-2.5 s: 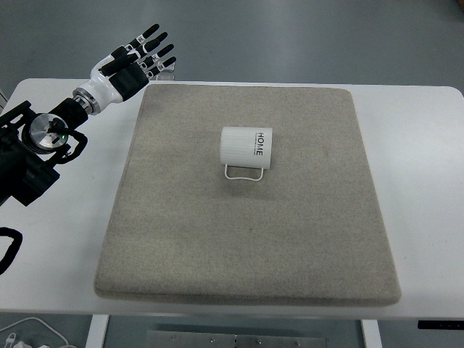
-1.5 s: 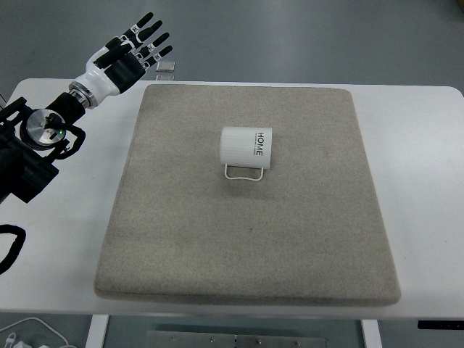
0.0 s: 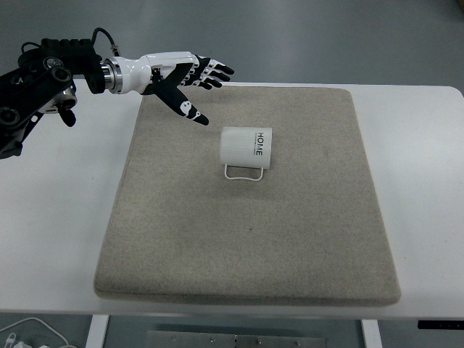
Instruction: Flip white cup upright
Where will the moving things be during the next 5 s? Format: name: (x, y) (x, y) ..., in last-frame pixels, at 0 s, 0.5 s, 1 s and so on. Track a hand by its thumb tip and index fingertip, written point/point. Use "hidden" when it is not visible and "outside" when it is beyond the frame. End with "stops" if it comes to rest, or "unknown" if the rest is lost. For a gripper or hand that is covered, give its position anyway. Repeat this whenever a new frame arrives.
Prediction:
white HOME mug: (246, 149) (246, 149) (246, 149) (246, 149) (246, 149) (246, 149) (249, 144) (254, 138) (254, 125) (249, 105) (235, 108)
black and white robot hand: (207, 123)/(233, 72) (220, 139)/(253, 92) (231, 153)/(269, 109) (236, 160)/(273, 115) (242, 166)/(277, 121) (246, 171)/(280, 127) (252, 166)/(283, 124) (259, 159)/(287, 116) (260, 145)/(283, 99) (253, 123)/(265, 67) (238, 123)/(243, 66)

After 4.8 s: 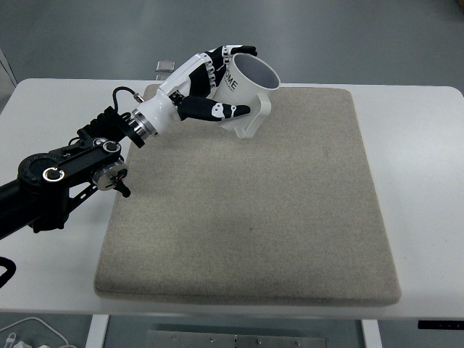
white HOME mug: (246, 94) (220, 127) (217, 134) (220, 136) (220, 143) (220, 151) (219, 158) (223, 154) stops
black and white robot hand: (249, 109)/(255, 49) (223, 139)/(228, 88) (219, 145)/(225, 96) (223, 147)/(230, 99) (225, 150)/(232, 99) (227, 152)/(234, 98) (228, 153)/(235, 97) (226, 146)/(232, 89) (209, 125)/(212, 68) (169, 98)/(167, 46) (141, 93)/(135, 46)

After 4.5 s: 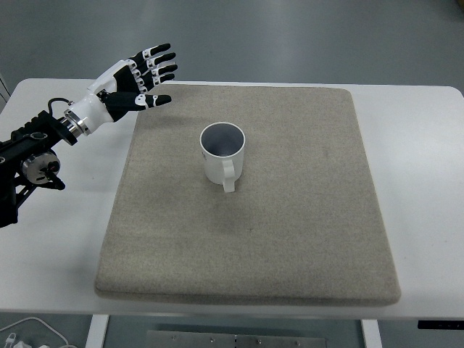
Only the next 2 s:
black and white robot hand: (171, 99)/(170, 46) (141, 93)/(135, 46) (137, 86)/(130, 47) (132, 78)/(124, 48) (129, 73)/(121, 48)

